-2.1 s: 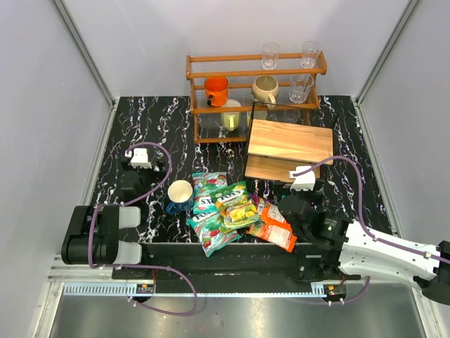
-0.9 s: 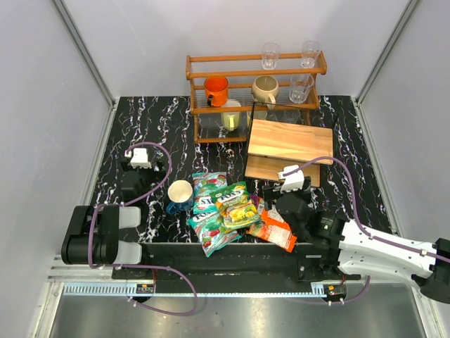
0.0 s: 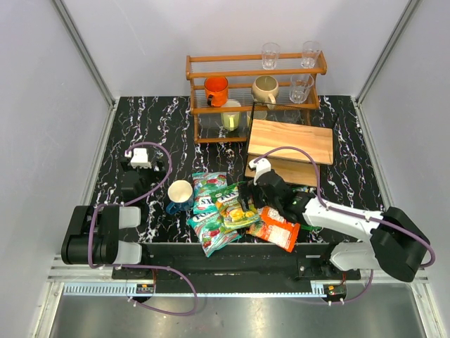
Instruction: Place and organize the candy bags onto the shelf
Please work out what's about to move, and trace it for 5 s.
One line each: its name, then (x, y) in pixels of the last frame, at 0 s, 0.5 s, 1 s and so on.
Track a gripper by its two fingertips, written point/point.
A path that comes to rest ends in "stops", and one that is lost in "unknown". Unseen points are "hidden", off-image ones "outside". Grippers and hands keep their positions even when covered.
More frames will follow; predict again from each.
green and yellow candy bag: (236, 206) (236, 206) (235, 208) (237, 205) (252, 182) (266, 158) (277, 140) (276, 133) (271, 132) stops
robot's right gripper: (239, 199)/(259, 190) (235, 202)/(254, 193) (235, 203)/(249, 196) (241, 201)/(241, 201) (247, 185)/(247, 185) (267, 154)/(267, 154) (290, 129)/(290, 129) (286, 123)/(286, 123) (283, 127)/(283, 127) (283, 129)/(283, 129) (280, 120)/(292, 122)

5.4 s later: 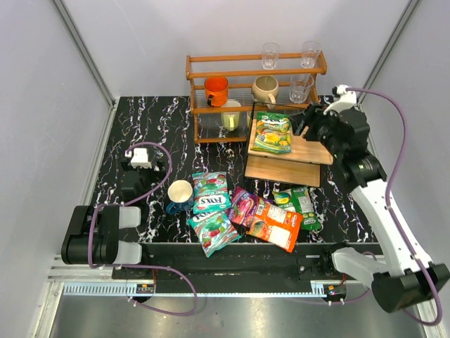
green and yellow candy bag: (297, 208) (297, 208) (297, 208) (297, 208) (297, 208) (294, 206) (293, 202) (277, 209) (249, 217) (244, 218) (244, 217)
orange candy bag: (274, 225) (274, 225) (274, 225) (274, 225) (274, 225) (273, 227) (270, 233) (268, 236) stops
robot's right gripper: (290, 117)/(305, 119) (251, 179)/(264, 176) (246, 194)/(261, 192) (277, 193)/(294, 198) (287, 196)/(306, 203) (290, 200)/(293, 201) (296, 196)/(296, 196) (276, 201)/(276, 201) (238, 214)/(251, 207) (258, 211)/(276, 212) (253, 212)/(264, 215)

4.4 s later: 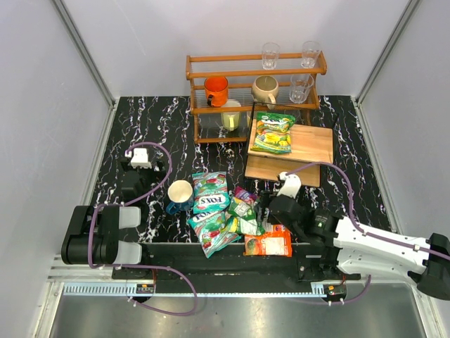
green and yellow candy bag: (244, 218) (244, 217) (243, 217) (249, 213) (266, 195) (269, 206) (239, 218) stops
robot's left gripper: (140, 160)/(162, 160) (140, 160)/(162, 160) (139, 160)/(162, 160) (124, 144)/(147, 137) (127, 133)/(149, 127) (139, 146)/(161, 142) (136, 149)/(159, 146) (141, 153)/(162, 150) (145, 158)/(166, 155) (148, 163)/(168, 161) (149, 163)/(169, 162)
robot's right gripper: (255, 208)/(274, 207) (253, 212)/(265, 214) (255, 216)/(255, 216) (256, 213)/(256, 213) (271, 191)/(271, 191) (278, 194)/(278, 194) (229, 213)/(239, 207) (245, 209)/(245, 209) (241, 215)/(241, 215) (234, 219)/(234, 219) (228, 197)/(243, 180)

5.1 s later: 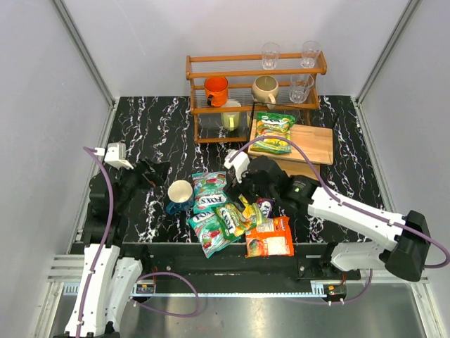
robot's left gripper: (149, 163)/(169, 162) (152, 164)/(171, 163) (153, 164)/(172, 164) (153, 164)/(173, 164) (154, 164)/(173, 164) (154, 165)/(173, 165) (154, 166)/(173, 166) (158, 166)/(176, 166) (162, 164)/(178, 166) (165, 167)/(180, 168) (164, 167)/(180, 169)
robot's right gripper: (229, 200)/(242, 182) (234, 213)/(241, 195) (231, 215)/(236, 198) (231, 212)/(236, 197) (233, 208)/(235, 203) (233, 203)/(233, 203) (234, 197)/(235, 196) (232, 200)/(239, 188) (229, 203)/(231, 191) (232, 210)/(234, 202) (233, 206)/(233, 206)

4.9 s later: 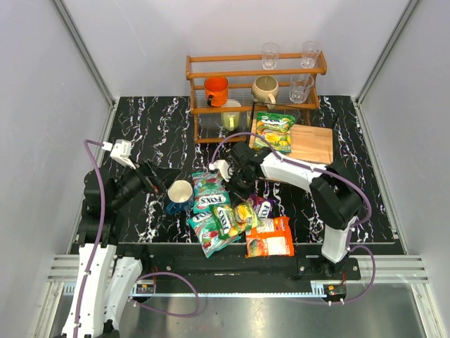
green and yellow candy bag: (235, 219) (227, 204) (229, 220) (229, 221) (229, 222) (257, 151) (282, 122) (302, 128) (311, 133) (310, 138) (309, 139)
robot's right gripper: (233, 207)/(233, 207) (231, 195)/(231, 195) (226, 206)/(240, 202) (230, 216)/(240, 209) (235, 216)/(235, 216) (247, 160)/(247, 160) (309, 116)/(309, 116) (317, 124)/(317, 124) (317, 129)/(317, 129) (314, 129)/(320, 132) (320, 115)/(335, 119)

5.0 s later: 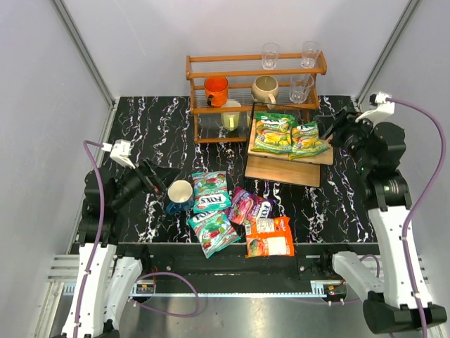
orange candy bag: (269, 237) (269, 237) (269, 237) (269, 237) (271, 237) (271, 238) (271, 238) (270, 236) (269, 235) (271, 236) (287, 235)
teal Fox's candy bag: (214, 232) (214, 232) (214, 232) (214, 232) (214, 232) (213, 232) (204, 232) (196, 232) (192, 232) (213, 238) (250, 225)
robot's left gripper: (165, 169)/(180, 169) (163, 171)/(179, 169) (163, 173)/(179, 171) (163, 175)/(179, 174) (164, 178)/(180, 177) (163, 180)/(179, 180) (163, 183)/(179, 183) (161, 186)/(177, 185) stops
robot's right gripper: (316, 118)/(330, 120) (244, 192)/(255, 185) (221, 219)/(235, 211) (216, 222)/(229, 216) (226, 231)/(238, 226) (226, 227)/(239, 226) (211, 236)/(222, 234) (209, 237)/(218, 237) (202, 239)/(211, 240) (226, 241)/(226, 241) (272, 227)/(272, 227)

